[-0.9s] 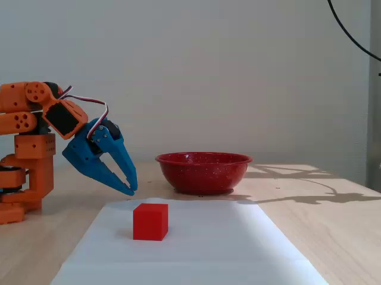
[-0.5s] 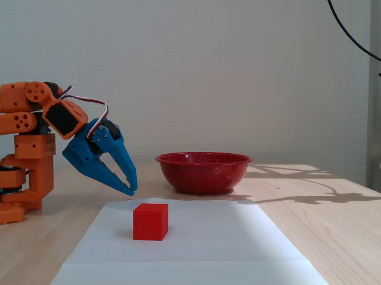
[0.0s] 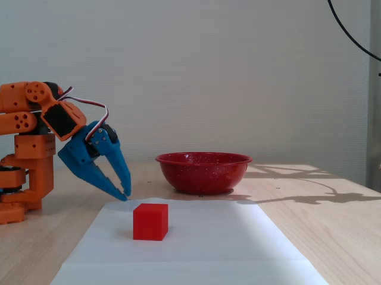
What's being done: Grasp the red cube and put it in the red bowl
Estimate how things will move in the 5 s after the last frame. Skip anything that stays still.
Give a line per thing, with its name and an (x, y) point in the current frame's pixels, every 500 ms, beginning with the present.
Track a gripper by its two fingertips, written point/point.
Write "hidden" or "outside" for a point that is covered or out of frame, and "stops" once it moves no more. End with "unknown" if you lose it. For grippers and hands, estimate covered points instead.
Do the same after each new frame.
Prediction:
red cube: (151, 221) (151, 221) (151, 221) (151, 221) (151, 221) (151, 221) (151, 221) (151, 221) (151, 221) (142, 221) (128, 211)
blue gripper: (126, 200)/(129, 195) (108, 164)/(112, 159) (105, 135)/(116, 131) (102, 140)/(173, 113) (107, 168)/(197, 131) (113, 200)/(210, 158) (115, 228)/(215, 186) (118, 233)/(216, 191) (120, 236)/(205, 208) (116, 236)/(170, 230) (112, 224)/(148, 226)

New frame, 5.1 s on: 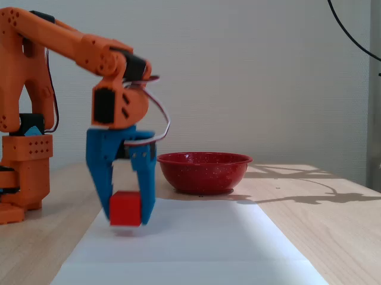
red cube: (126, 208) (143, 179) (161, 149) (178, 120) hidden hidden hidden hidden hidden hidden hidden
blue gripper: (111, 221)/(145, 224) (130, 192)/(160, 191) (150, 162)/(175, 157) (170, 132)/(190, 124) (162, 117)/(176, 110) (155, 102)/(162, 97) (143, 108)/(146, 103) (148, 146)/(151, 141) (145, 180)/(148, 175) (135, 192)/(137, 187) (135, 192)/(137, 187)

